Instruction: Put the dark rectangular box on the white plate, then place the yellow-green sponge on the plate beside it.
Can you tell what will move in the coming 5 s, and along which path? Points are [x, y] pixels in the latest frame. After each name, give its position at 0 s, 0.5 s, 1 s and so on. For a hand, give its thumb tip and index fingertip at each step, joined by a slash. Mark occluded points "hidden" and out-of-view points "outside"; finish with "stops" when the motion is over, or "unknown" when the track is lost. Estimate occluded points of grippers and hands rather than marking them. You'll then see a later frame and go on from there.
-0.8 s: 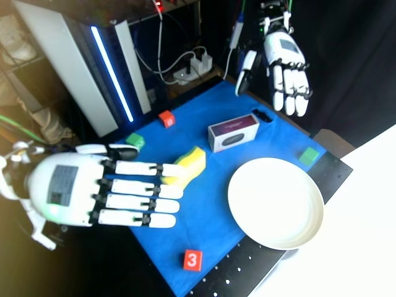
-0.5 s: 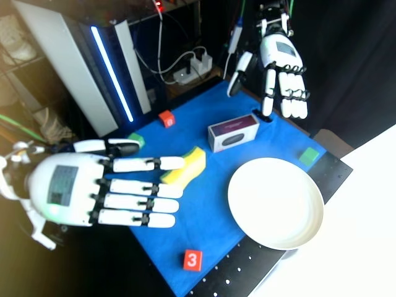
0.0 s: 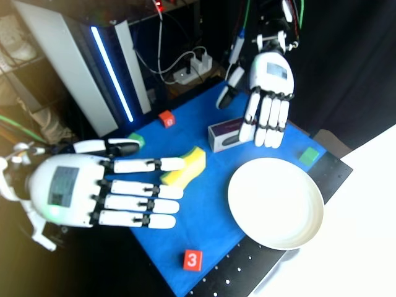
dark rectangular box: [233, 133] [239, 131] [259, 130] [286, 154] [294, 185] [285, 198] [278, 209] stops
yellow-green sponge: [184, 169] [184, 169] [184, 169] [184, 169] [184, 169] [184, 169] [184, 169] [184, 169] [185, 168] [197, 162] [244, 160]
left robot hand: [139, 146]/[185, 163] [140, 147]/[185, 164] [141, 147]/[187, 164] [144, 148]/[189, 167] [147, 148]/[193, 169] [150, 144]/[200, 162] [156, 139]/[208, 154] [170, 149]/[214, 160] [182, 163]/[212, 174] [193, 163]/[216, 171] [240, 160]/[269, 169]
right robot hand: [219, 108]/[243, 141] [230, 113]/[243, 138] [251, 114]/[260, 132] [277, 138]/[296, 157] [284, 157]/[311, 178] [272, 137]/[304, 158] [257, 114]/[294, 132] [239, 95]/[282, 103] [230, 88]/[277, 91] [233, 89]/[280, 91] [233, 90]/[279, 93]

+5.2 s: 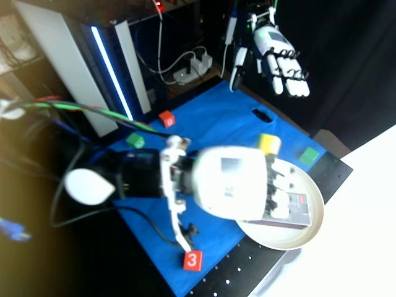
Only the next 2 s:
yellow-green sponge: [263, 161] [273, 174] [264, 175] hidden [257, 173]
left robot hand: [260, 161]/[292, 170] [271, 172]/[301, 182] [262, 161]/[328, 186] [254, 149]/[322, 170] [226, 129]/[309, 140]

